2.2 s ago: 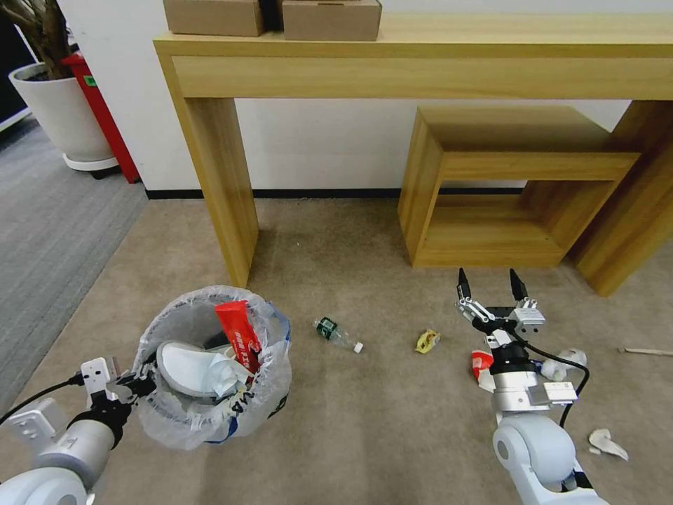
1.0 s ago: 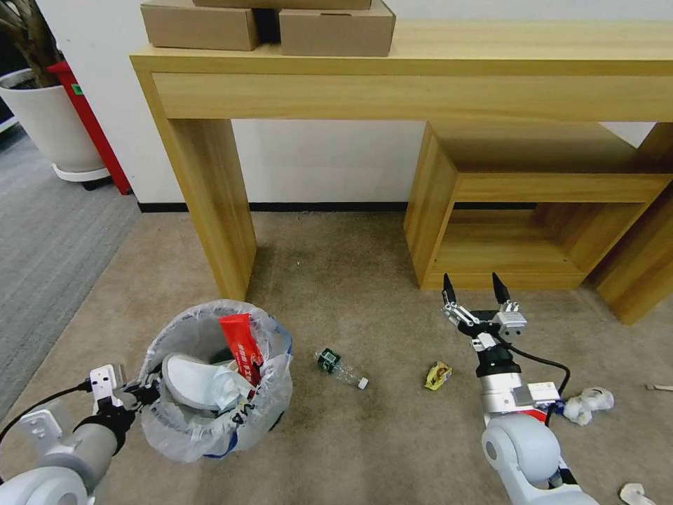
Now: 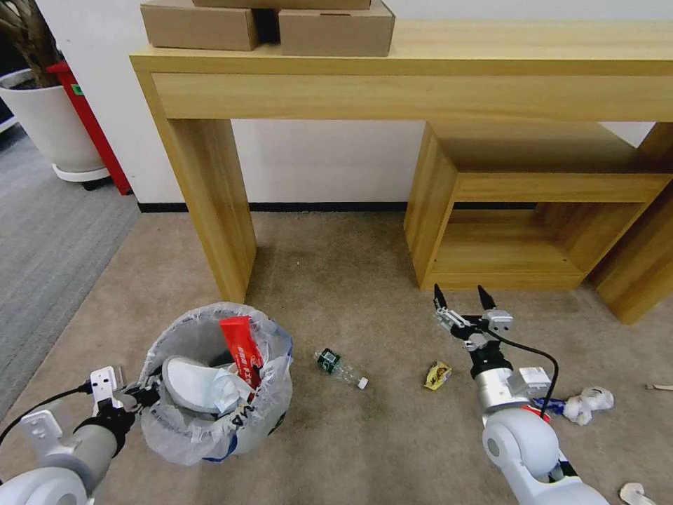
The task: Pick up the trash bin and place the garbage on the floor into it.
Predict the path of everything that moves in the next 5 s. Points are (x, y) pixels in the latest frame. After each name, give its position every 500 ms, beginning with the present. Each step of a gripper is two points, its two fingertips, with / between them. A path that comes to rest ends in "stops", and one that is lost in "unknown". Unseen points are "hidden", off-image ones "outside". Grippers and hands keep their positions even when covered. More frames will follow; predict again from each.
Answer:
plastic bottle with green label: (340, 367) (340, 367) (340, 367) (340, 367) (340, 367) (340, 367) (339, 353) (338, 335) (338, 318) (256, 288) (205, 305)
robot's right gripper: (478, 289)/(435, 286) (427, 302)/(389, 302) (401, 339)/(367, 351) (381, 361)/(352, 383) (377, 360)/(351, 383) (355, 361)/(332, 382) (351, 359)/(335, 373) (347, 361)/(341, 366) (338, 317)/(333, 321) (262, 262)/(256, 268) (214, 327)/(209, 336)

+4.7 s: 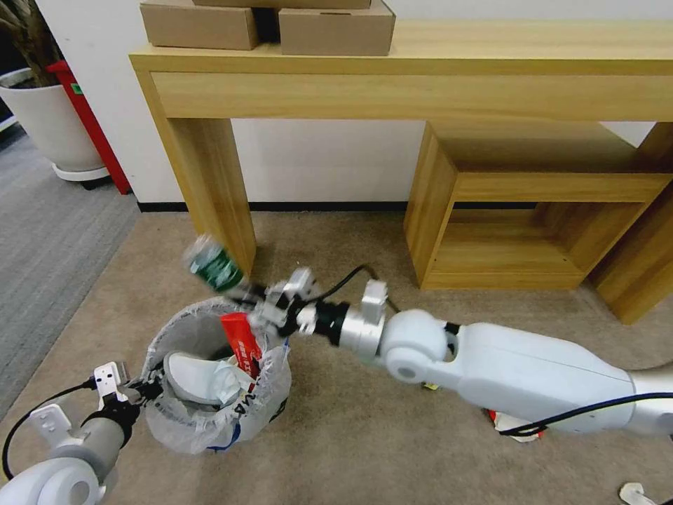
plastic bottle with green label: (224, 276) (192, 325) (184, 331) (201, 364) (208, 379) (206, 379) (206, 383) stops
robot's right gripper: (233, 290)/(228, 298) (206, 335)/(200, 344) (198, 340)/(192, 351) (219, 325)/(197, 361) (229, 300)/(197, 343) (292, 216)/(253, 240) (363, 201)/(325, 213) (445, 197)/(405, 199) (521, 199)/(472, 196) (542, 231)/(490, 225) (535, 242)/(484, 236)

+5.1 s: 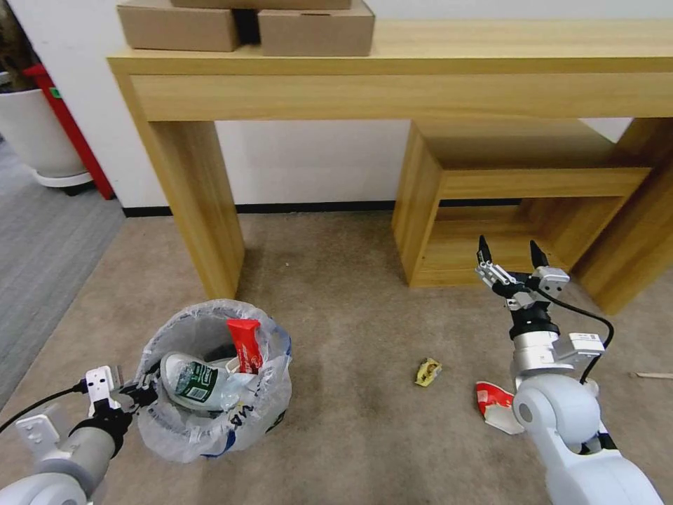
crushed red paper cup: (503, 407) (462, 384) (428, 370) (409, 363) (409, 363) (412, 378) (417, 404) stops
yellow wrapper: (428, 371) (389, 362) (357, 357) (340, 356) (340, 356) (340, 370) (341, 395) stops
robot's left gripper: (162, 363)/(162, 363) (162, 364)/(163, 364) (162, 366)/(162, 366) (159, 365)/(160, 365) (157, 365)/(157, 365) (156, 366)/(157, 366) (158, 367)/(159, 366) (160, 366)/(161, 366) (164, 365)/(165, 365) (167, 366)/(168, 366) (177, 365)/(178, 365)
robot's right gripper: (534, 244)/(484, 238) (530, 247)/(480, 242) (524, 251)/(475, 245) (516, 257)/(469, 252) (515, 259)/(467, 254) (516, 261)/(468, 257) (509, 266)/(462, 262) (488, 320)/(446, 310) (471, 332)/(435, 348) (485, 359)/(474, 402) (484, 385)/(476, 424)

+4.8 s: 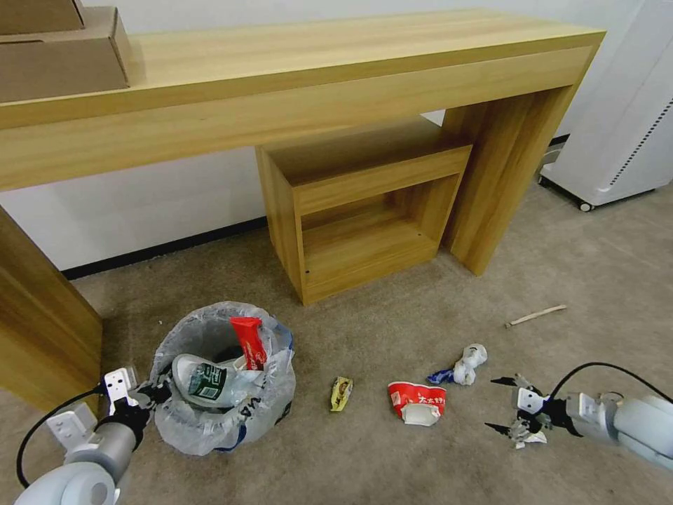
crushed red paper cup: (417, 404) (417, 404) (417, 404) (417, 404) (416, 395) (394, 353) (312, 296) (228, 320) (206, 345) (204, 369) (219, 385)
robot's right gripper: (491, 383)/(485, 425) (459, 386)/(451, 425) (433, 389)/(426, 424) (422, 401)/(418, 418) (417, 407)/(417, 408) (401, 344)/(401, 345) (316, 288)/(316, 288) (226, 331)/(226, 332) (213, 354)/(213, 355) (202, 359)/(199, 363) (222, 337)/(204, 367)

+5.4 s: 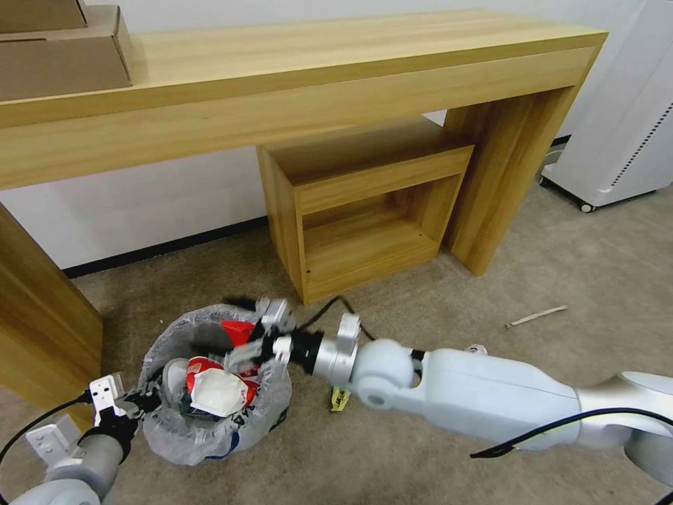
yellow wrapper: (341, 395) (341, 395) (341, 395) (341, 395) (341, 395) (341, 395) (341, 394) (341, 379) (335, 315) (297, 314) (252, 331)
robot's left gripper: (162, 370)/(163, 370) (154, 373)/(155, 373) (153, 375)/(153, 375) (155, 379)/(156, 379) (156, 382)/(156, 382) (159, 378)/(160, 378) (161, 379)/(162, 378) (161, 378)/(162, 378) (160, 377)/(160, 376) (165, 372)/(165, 371) (165, 369)/(165, 369)
robot's right gripper: (227, 297)/(195, 342) (330, 235)/(293, 247) (370, 300)/(334, 297) (380, 358)/(344, 351) (356, 388)/(321, 380) (357, 394)/(329, 388) (350, 392)/(339, 390) (343, 377)/(343, 377) (343, 310)/(343, 310) (277, 273)/(277, 273) (227, 324)/(226, 324)

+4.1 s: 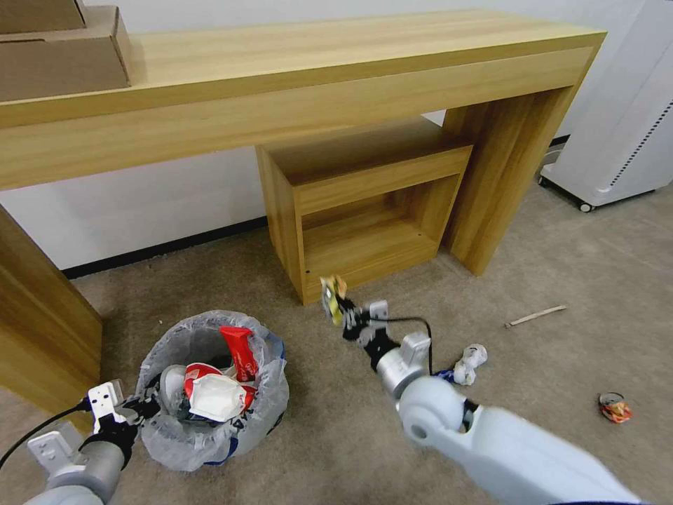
trash bin with plastic liner: (212, 389) (212, 388) (212, 386) (212, 384) (214, 385) (215, 386) (213, 389) (212, 388) (216, 384) (221, 381) (225, 378)
plastic bottle with green label: (204, 398) (204, 396) (204, 394) (204, 392) (206, 393) (206, 394) (202, 397) (199, 395) (203, 392) (208, 389) (212, 387)
yellow wrapper: (333, 300) (288, 317) (243, 334) (198, 351) hidden hidden hidden hidden hidden hidden hidden
robot's left gripper: (159, 377)/(160, 376) (165, 370)/(165, 370) (164, 369)/(164, 369) (161, 370)/(162, 370) (163, 372)/(164, 372) (163, 372)/(163, 372) (158, 375)/(159, 375) (153, 374)/(154, 373) (162, 369)/(163, 369) (172, 359)/(173, 358) (173, 359)/(173, 359)
robot's right gripper: (335, 290)/(335, 290) (256, 285)/(256, 286) (225, 332)/(225, 333) (205, 351)/(205, 351) (217, 348)/(203, 356) (233, 318)/(192, 342) (234, 283)/(185, 308) (346, 184)/(303, 193) (502, 197)/(453, 195) (557, 257)/(502, 249) (553, 277)/(498, 269)

